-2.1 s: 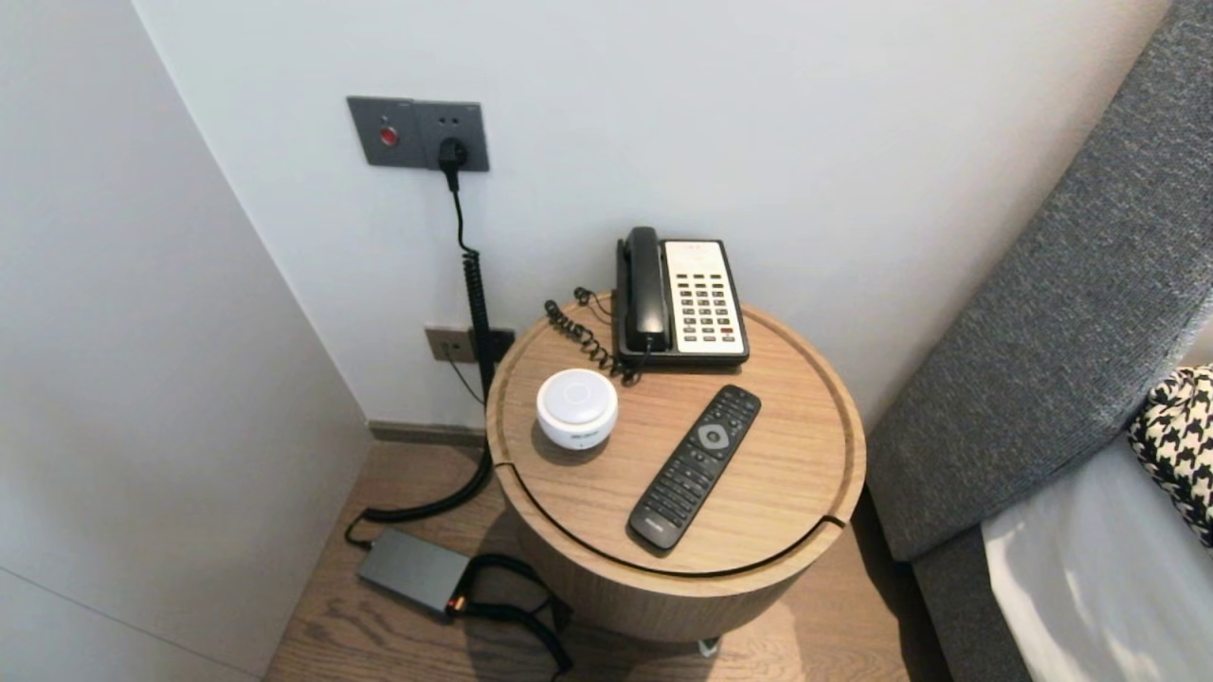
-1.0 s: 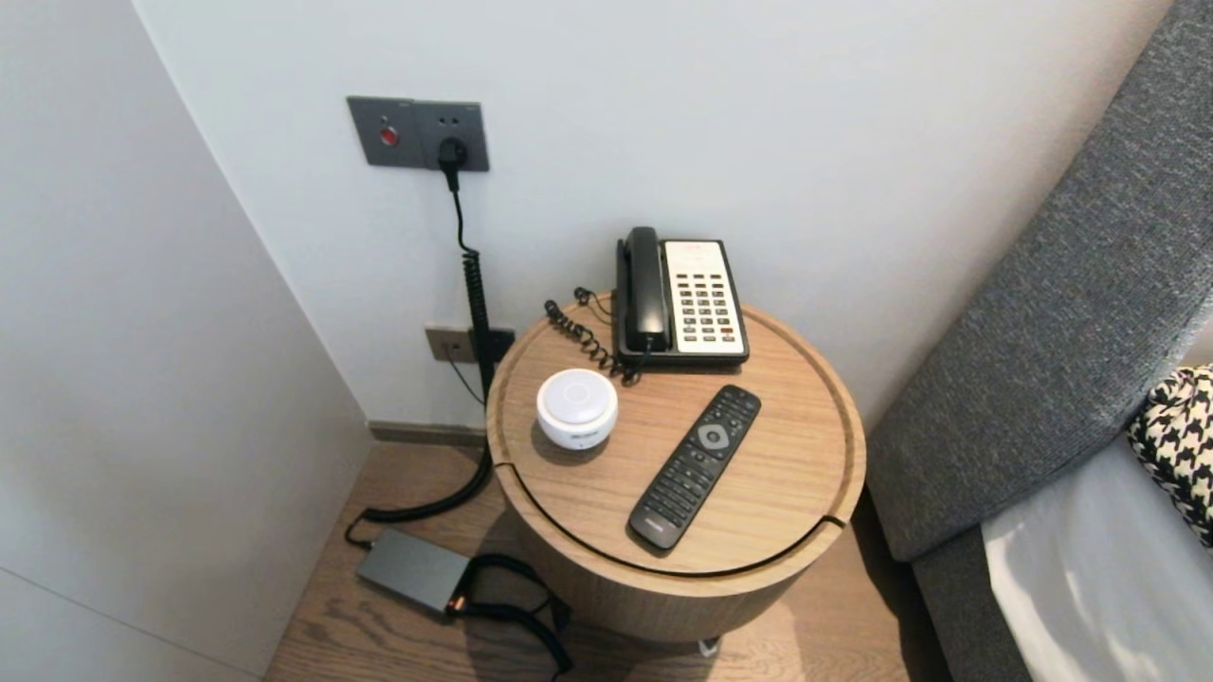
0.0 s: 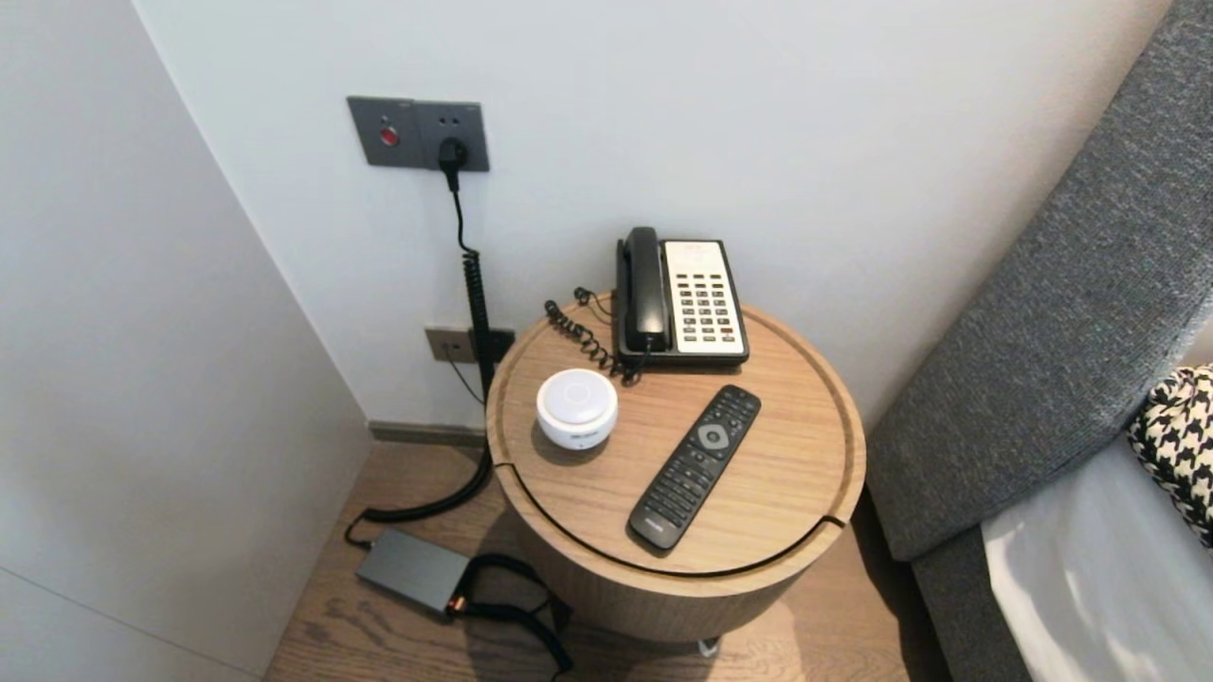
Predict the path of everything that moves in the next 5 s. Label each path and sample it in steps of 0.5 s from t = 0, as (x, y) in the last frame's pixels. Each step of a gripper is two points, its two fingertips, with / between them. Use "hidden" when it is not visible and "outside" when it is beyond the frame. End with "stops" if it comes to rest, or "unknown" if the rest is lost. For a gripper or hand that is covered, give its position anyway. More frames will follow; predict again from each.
wooden drawer with curved front: (665, 534) (665, 534) (665, 534) (665, 534) (665, 534) (665, 534) (665, 534) (665, 534) (664, 549) (662, 568) (661, 574)
robot's right gripper: outside outside outside (996, 445)/(1000, 445) (814, 463)/(818, 462) (756, 491)/(759, 491) (757, 529)/(760, 528) (758, 550)/(761, 548) (769, 572)/(772, 571) (791, 597)/(794, 595) (810, 617)/(813, 615)

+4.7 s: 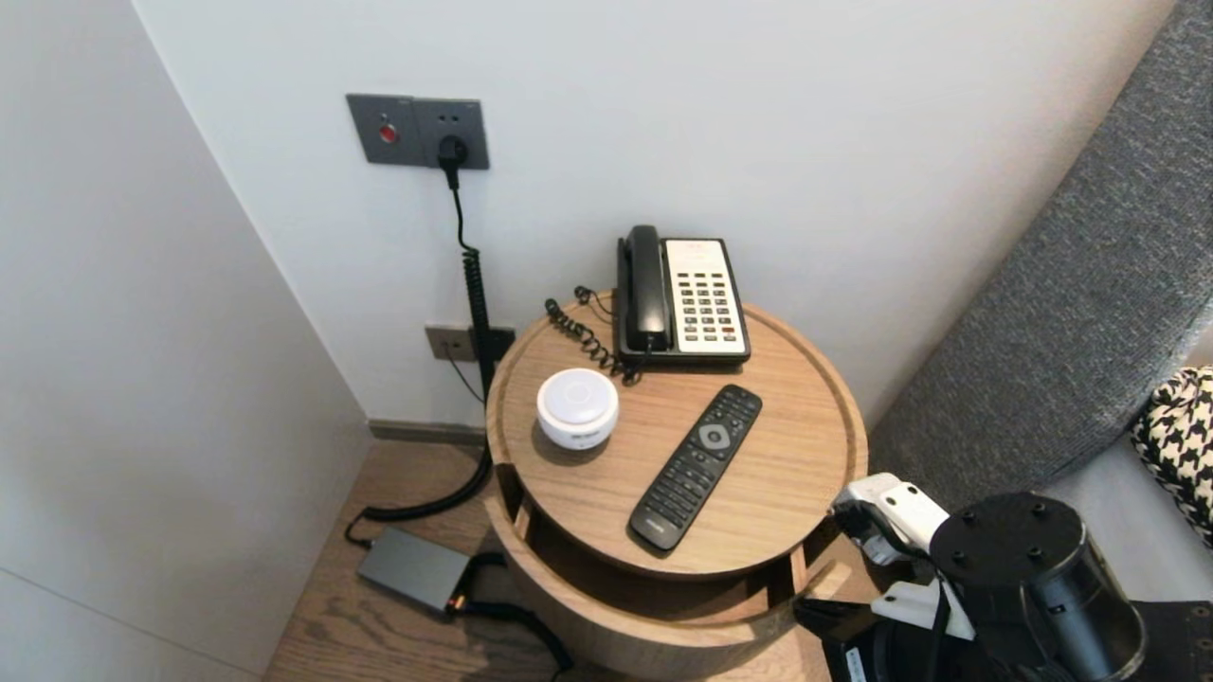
wooden drawer with curved front: (661, 574) (661, 574) (661, 574) (661, 574) (661, 574) (658, 589) (652, 619) (646, 650) stops
robot's right gripper: (801, 605)/(804, 603) (810, 623)/(812, 621) (789, 576)/(792, 575) (793, 593)/(796, 590) (769, 591)/(772, 589) (766, 603)/(769, 600) (788, 658)/(791, 656) outside outside outside (822, 664)/(824, 660)

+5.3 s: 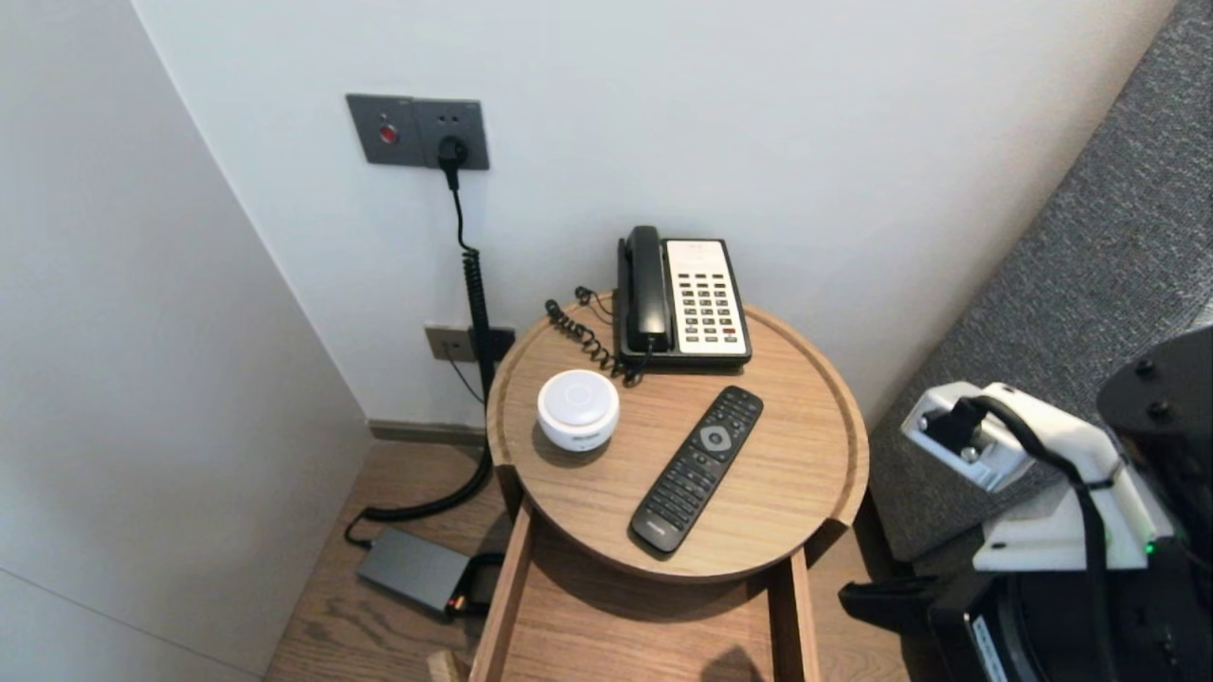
robot's right gripper: (844, 589)/(847, 587) (826, 458)/(830, 458) (768, 377)/(772, 378) (744, 405)/(748, 406) (709, 408)/(735, 416) (692, 392)/(769, 412) (679, 399)/(773, 422) (671, 414)/(771, 437) (665, 426)/(766, 449) (662, 434)/(763, 455) (660, 436)/(762, 457)

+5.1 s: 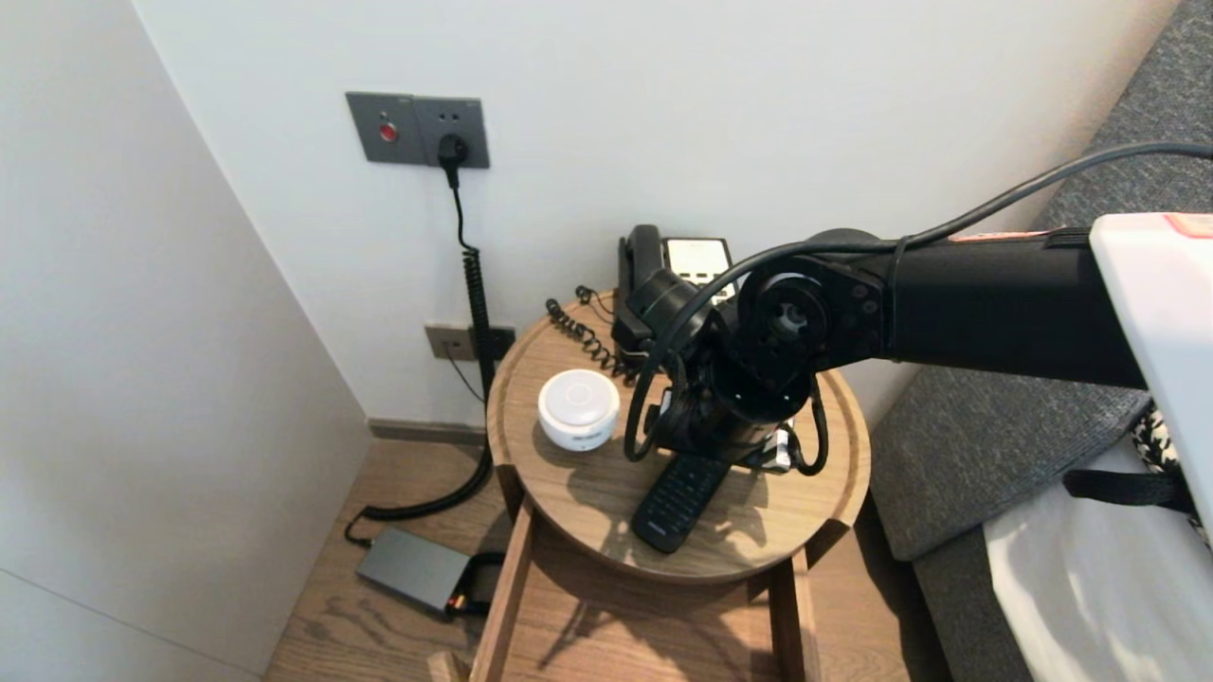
black remote control: (696, 468) (696, 468) (704, 473) (715, 472) (721, 466) (720, 484) (738, 521) (770, 569) (810, 640) (819, 679) (797, 680)
robot's right gripper: (661, 436)/(762, 458) (670, 440)/(753, 457) (685, 444)/(734, 454) (693, 440)/(743, 450) (701, 435)/(754, 443) (688, 453)/(742, 460) (698, 485)/(754, 486) (721, 541)/(779, 537) (785, 657)/(839, 634) outside outside

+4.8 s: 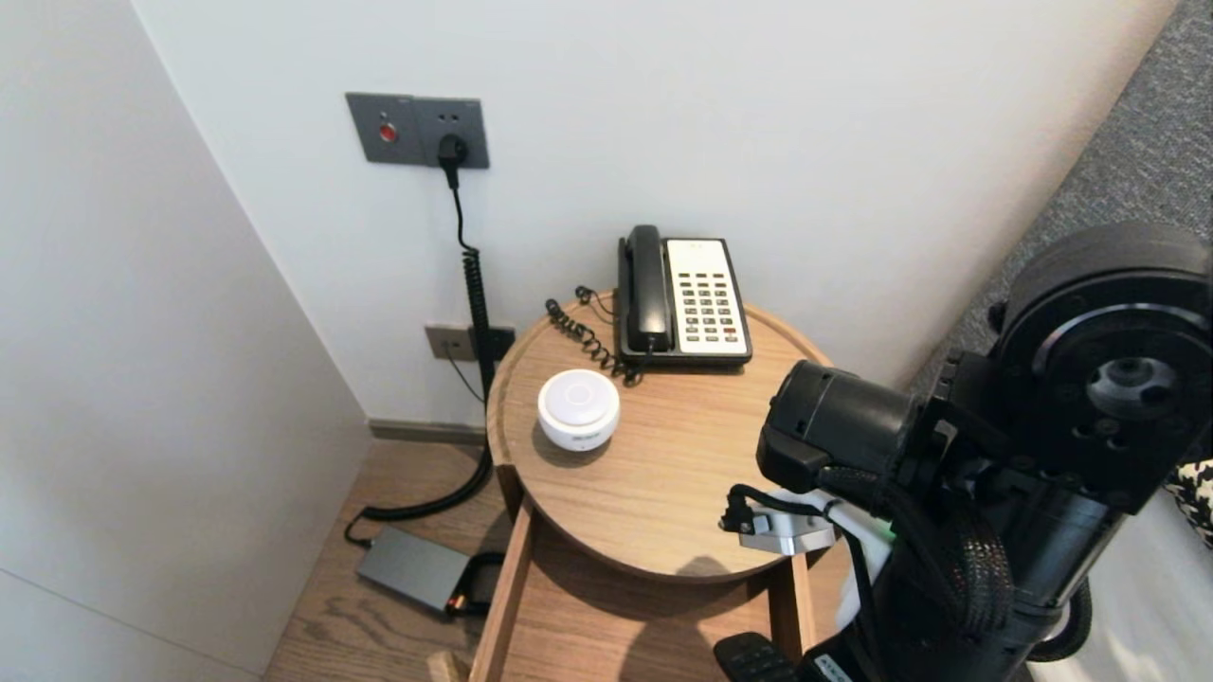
black remote control: (806, 680) (785, 680) (768, 678) (753, 677) (743, 673) (733, 670) (728, 665) (720, 662) (713, 650) (708, 639) (704, 629)
robot's right gripper: outside outside outside outside outside/(781, 673) outside/(771, 665) outside/(760, 657) outside/(750, 654) (688, 673)/(737, 645) (675, 654)/(725, 632) (674, 648)/(724, 628)

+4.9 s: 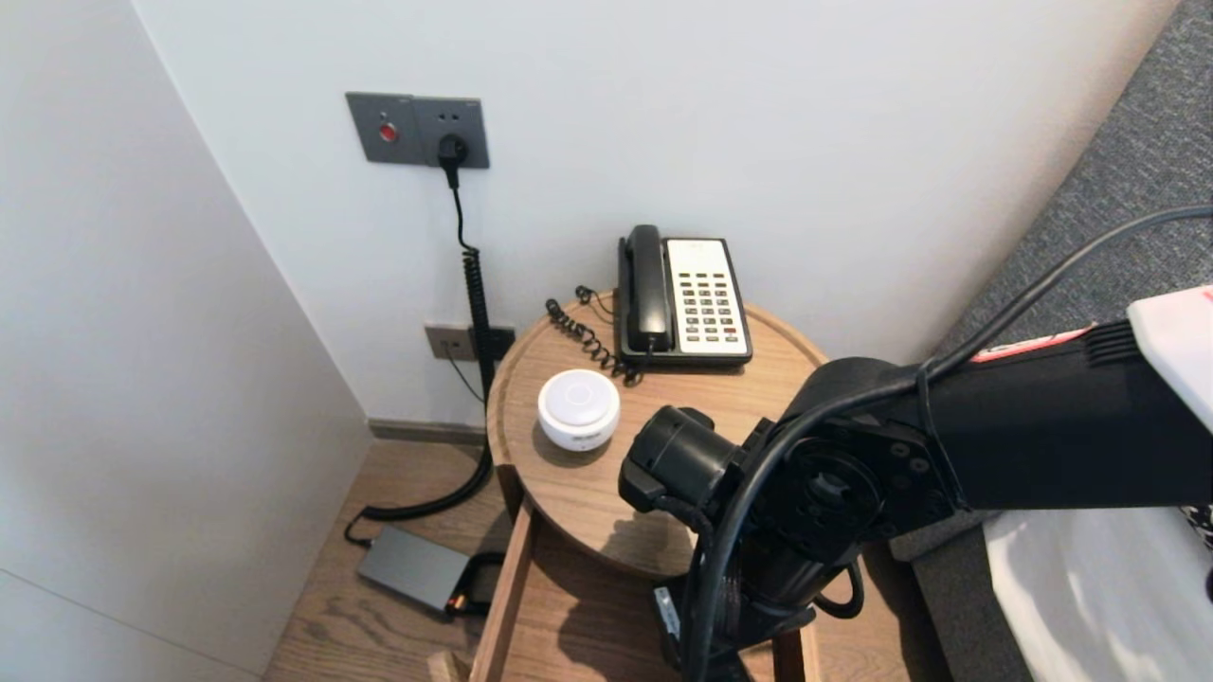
robot's right gripper: (675, 649)/(726, 628) (663, 636)/(713, 619) (673, 633)/(723, 614) (675, 640)/(724, 619) (674, 634)/(723, 617) (666, 629)/(714, 613) (670, 629)/(718, 614) (668, 624)/(716, 609) (667, 623)/(715, 609) (670, 622)/(717, 608) (658, 622)/(730, 601)

